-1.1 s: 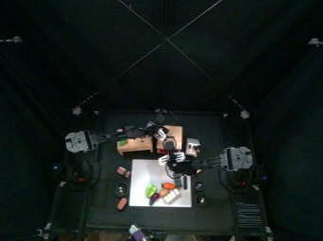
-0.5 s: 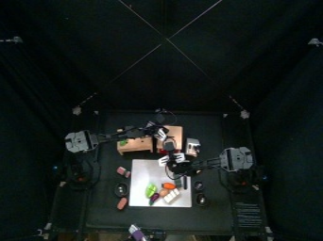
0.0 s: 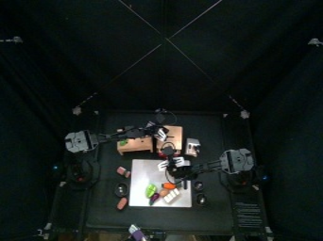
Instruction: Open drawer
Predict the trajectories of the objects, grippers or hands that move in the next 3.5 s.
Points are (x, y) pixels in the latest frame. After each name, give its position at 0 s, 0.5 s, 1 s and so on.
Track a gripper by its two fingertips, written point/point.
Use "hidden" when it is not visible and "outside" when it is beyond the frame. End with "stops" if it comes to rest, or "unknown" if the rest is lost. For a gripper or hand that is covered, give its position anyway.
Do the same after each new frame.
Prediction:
wooden drawer with red front: (169, 147) (168, 152) (168, 156) stops
robot's right gripper: (163, 161)/(169, 159) (163, 167)/(168, 165) (162, 173)/(168, 170) (163, 173)/(168, 171) (162, 174)/(170, 170) (161, 175)/(170, 171) (161, 177)/(169, 172) (160, 178)/(169, 173)

